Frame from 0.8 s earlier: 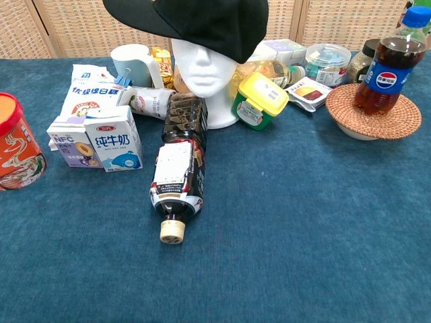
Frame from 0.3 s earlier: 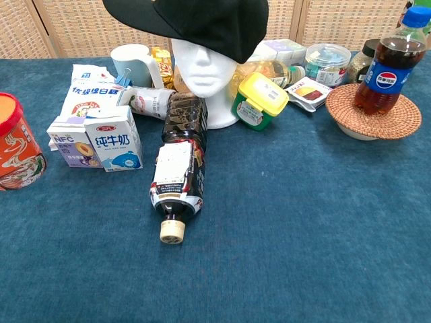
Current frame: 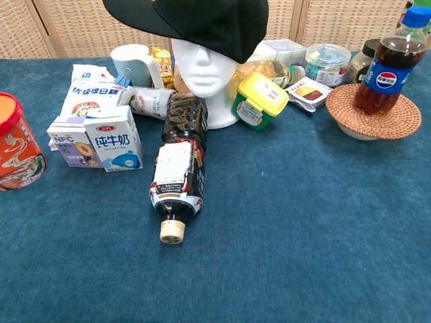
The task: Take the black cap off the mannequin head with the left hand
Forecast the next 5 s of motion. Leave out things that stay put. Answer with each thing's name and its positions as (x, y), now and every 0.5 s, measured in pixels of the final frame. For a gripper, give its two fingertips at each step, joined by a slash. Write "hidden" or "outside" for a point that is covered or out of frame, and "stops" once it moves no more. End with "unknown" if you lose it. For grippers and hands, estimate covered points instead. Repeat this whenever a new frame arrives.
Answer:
black cap: (197, 16) (197, 16) (197, 16) (197, 16) (197, 16) (200, 15) (207, 11) (172, 3) (126, 0) (79, 2) (65, 25)
left gripper: outside outside outside (69, 7)/(65, 0) (109, 10)/(108, 0) (133, 13)/(131, 0) (143, 7)/(141, 0) outside outside outside outside

